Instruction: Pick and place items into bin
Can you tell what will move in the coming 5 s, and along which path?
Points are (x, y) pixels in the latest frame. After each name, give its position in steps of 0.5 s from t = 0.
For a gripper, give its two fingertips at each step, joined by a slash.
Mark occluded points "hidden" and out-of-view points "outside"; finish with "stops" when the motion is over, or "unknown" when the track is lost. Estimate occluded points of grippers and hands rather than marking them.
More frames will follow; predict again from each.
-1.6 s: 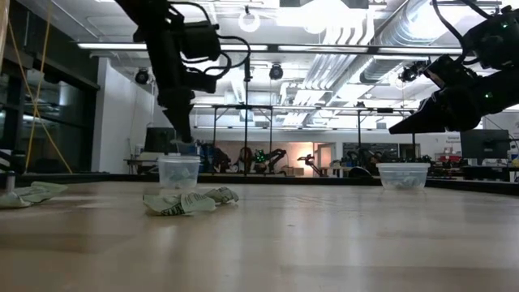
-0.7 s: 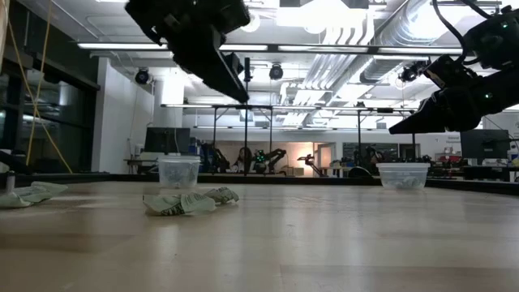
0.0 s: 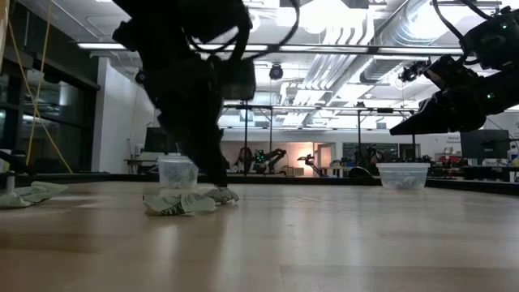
crumpled dollar bill: (221, 196) (242, 178) (252, 157) (218, 140) (193, 145) (184, 166) (183, 174) (183, 174) hidden hidden hidden
crumpled dollar bill: (178, 204) (178, 204) (178, 204) (178, 204) (178, 204) (178, 204) (178, 204) (178, 204) (178, 204) (167, 200) (167, 168)
robot's left gripper: (227, 189)/(227, 185) (222, 211)/(221, 214) (259, 158)/(259, 160) (223, 136)/(222, 137) (183, 151)/(183, 151) (188, 147)/(189, 150) (241, 122)/(234, 110) (232, 157)/(220, 143) (197, 217)/(182, 216) (187, 228)/(180, 231) (190, 173)/(188, 173)

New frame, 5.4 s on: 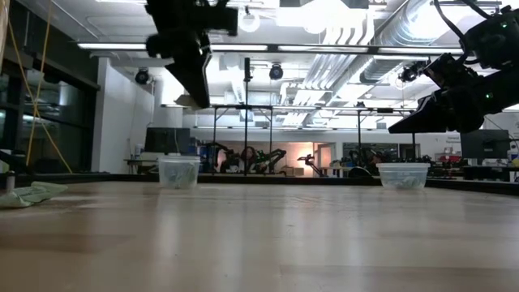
crumpled dollar bill: (190, 102) (180, 131) (180, 163) (180, 171) stops
crumpled dollar bill: (29, 195) (29, 195) (29, 195) (29, 195) (29, 195) (29, 195) (29, 197) (45, 189) (150, 148) (175, 140) (178, 162)
robot's left gripper: (208, 106)/(208, 106) (191, 136)/(191, 136) (192, 140)/(193, 139) (129, 126)/(121, 118) (81, 132)/(56, 121) (52, 184)/(26, 182) (45, 213)/(17, 213) (64, 203)/(60, 203) (162, 149)/(161, 149) (183, 139)/(182, 139) (207, 135)/(205, 133)

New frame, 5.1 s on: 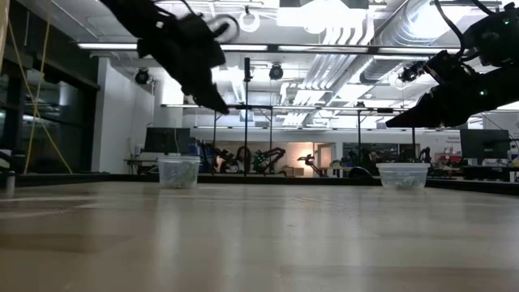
robot's left gripper: (228, 115)/(225, 109) (192, 54)/(192, 53) (145, 51)/(144, 50) (135, 65)/(134, 64) (126, 60)/(125, 58) (115, 48)/(113, 47) (97, 44)/(93, 42) (93, 44)/(89, 42) (96, 47)/(88, 43) stops
robot's right gripper: (388, 125)/(388, 125) (388, 124)/(388, 124) (384, 109)/(384, 109) (394, 86)/(394, 87) (404, 76)/(404, 76) stops

